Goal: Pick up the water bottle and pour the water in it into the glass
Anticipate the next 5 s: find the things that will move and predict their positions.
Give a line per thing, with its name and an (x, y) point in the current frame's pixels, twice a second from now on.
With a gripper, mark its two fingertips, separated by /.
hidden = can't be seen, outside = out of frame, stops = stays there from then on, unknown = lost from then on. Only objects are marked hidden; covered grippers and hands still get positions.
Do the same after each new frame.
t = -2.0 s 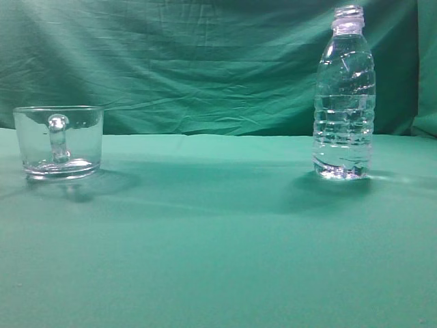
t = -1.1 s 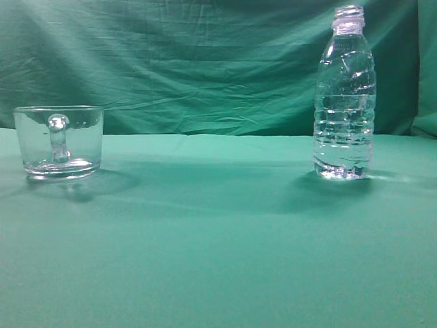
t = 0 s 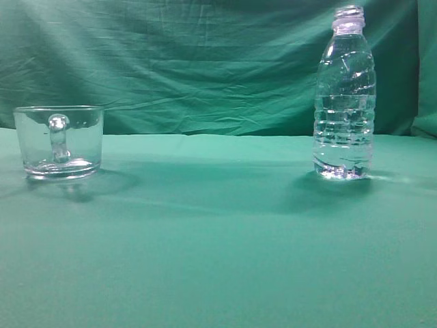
clear plastic water bottle: (345, 95) (345, 95) (345, 95) (345, 95) (347, 94) (349, 94) (340, 81) (315, 50) (251, 17) (198, 40) (152, 76)
robot's right gripper: outside outside outside/(429, 15) (337, 75)/(384, 92) (314, 118)/(352, 128) (322, 120)/(342, 124) (322, 119)/(342, 124) (298, 94)/(317, 96) (241, 49)/(258, 45) (180, 54)/(194, 43) (154, 101)/(163, 86)

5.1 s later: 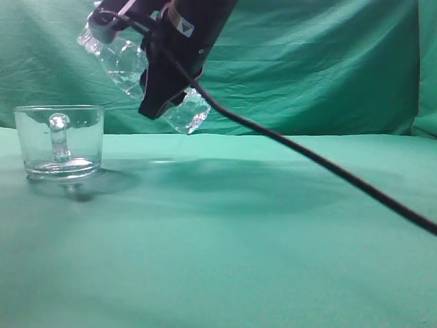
clear plastic water bottle: (144, 81) (143, 82) (141, 82) (146, 82) (151, 82) (151, 80) (150, 76) (149, 72) (207, 51) (298, 21) (347, 28)
robot's right gripper: (155, 109)/(163, 93) (146, 115)/(150, 97) (158, 106)/(156, 87) (168, 103)/(164, 84) (172, 102)/(167, 83) (174, 101)/(168, 82) (174, 101)/(168, 82) (168, 110)/(171, 92) (181, 10)/(198, 2) outside (324, 53)/(337, 55)

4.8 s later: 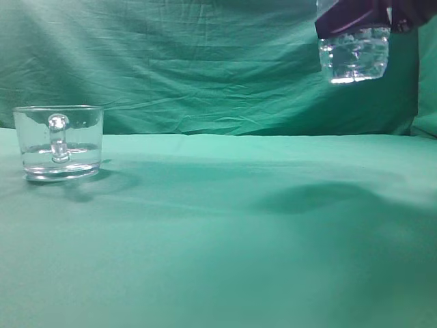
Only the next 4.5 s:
clear plastic water bottle: (353, 2) (339, 68) (339, 87) (339, 90) (339, 93) stops
robot's right gripper: (326, 22)/(339, 25) (313, 92)/(326, 95) (314, 114)/(326, 116) (307, 115)/(333, 123) outside/(338, 12) outside stops

